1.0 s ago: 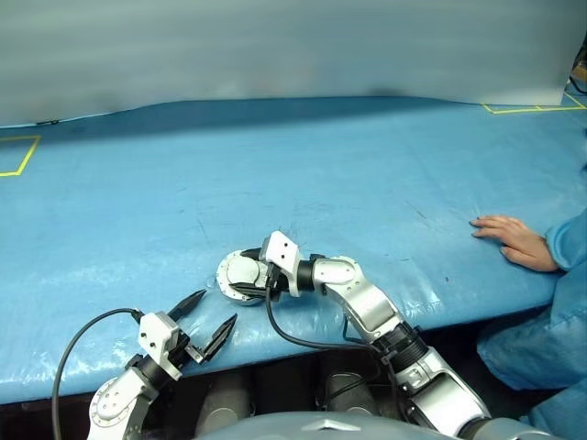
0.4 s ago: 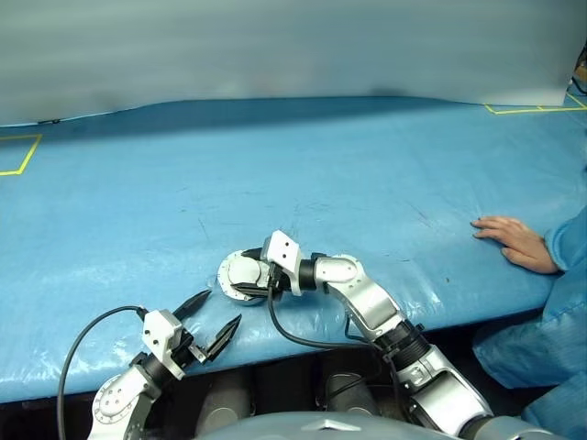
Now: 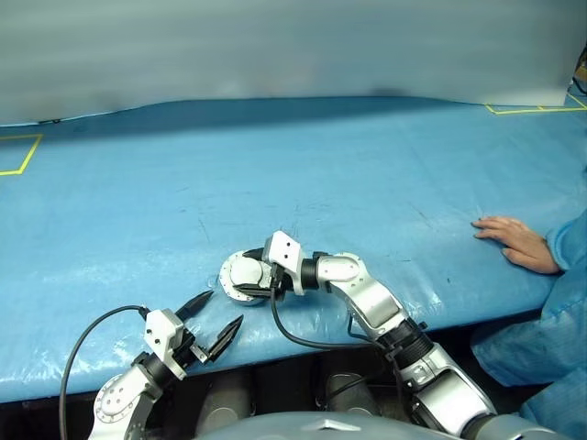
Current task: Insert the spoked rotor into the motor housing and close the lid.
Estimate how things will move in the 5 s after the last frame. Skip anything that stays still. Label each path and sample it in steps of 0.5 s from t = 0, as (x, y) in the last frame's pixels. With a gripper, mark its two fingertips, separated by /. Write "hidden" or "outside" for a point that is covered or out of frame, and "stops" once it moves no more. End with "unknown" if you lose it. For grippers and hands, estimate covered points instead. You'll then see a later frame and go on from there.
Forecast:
round silver lid: (245, 274) (246, 274) (247, 274) (247, 274) (247, 274) (248, 272) (249, 268) (250, 265) (251, 260) stops
round silver motor housing: (246, 280) (247, 280) (247, 280) (248, 280) (248, 280) (249, 277) (250, 272) (250, 267) (252, 263) stops
left gripper: (214, 291)/(243, 314) (214, 291)/(243, 314) (210, 288)/(240, 310) (200, 274)/(215, 283) (220, 272)/(225, 274) (232, 276)/(236, 277) (242, 281)/(247, 283) (252, 287)/(257, 289) (245, 278)/(249, 280) (237, 271)/(240, 273) (234, 270)/(238, 272)
right gripper: (242, 255)/(232, 287) (242, 255)/(234, 288) (243, 255)/(235, 287) (243, 255)/(235, 287) (244, 255)/(235, 287) (255, 250)/(244, 278) (273, 242)/(258, 263) (292, 234)/(271, 247) (280, 242)/(267, 248) (270, 252)/(265, 249) (268, 256)/(265, 247)

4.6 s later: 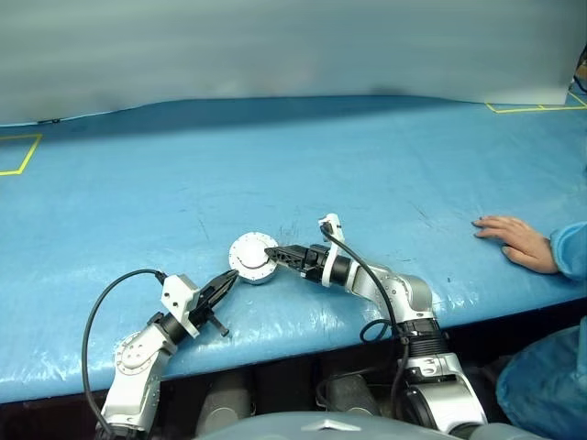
round silver lid: (254, 256) (254, 256) (251, 255) (249, 253) (264, 222) (246, 221) (231, 238) (228, 241) (212, 231) (181, 213) (196, 201)
round silver motor housing: (255, 260) (254, 260) (252, 259) (249, 258) (265, 227) (247, 225) (232, 241) (229, 243) (213, 234) (182, 217) (196, 206)
left gripper: (235, 269)/(238, 271) (234, 270)/(238, 272) (232, 270)/(236, 272) (226, 266)/(229, 268) (215, 258)/(229, 258) (241, 256)/(244, 259) (234, 240)/(233, 255) (228, 236)/(228, 254) (212, 224)/(213, 242) (183, 205)/(184, 222) (191, 195)/(194, 211)
right gripper: (268, 254)/(264, 249) (268, 256)/(265, 247) (268, 257)/(266, 245) (266, 254)/(263, 242) (282, 227)/(282, 213) (267, 224)/(265, 209) (253, 237)/(251, 224) (250, 239)/(247, 226) (258, 230)/(255, 217) (270, 213)/(266, 203) (276, 211)/(271, 203)

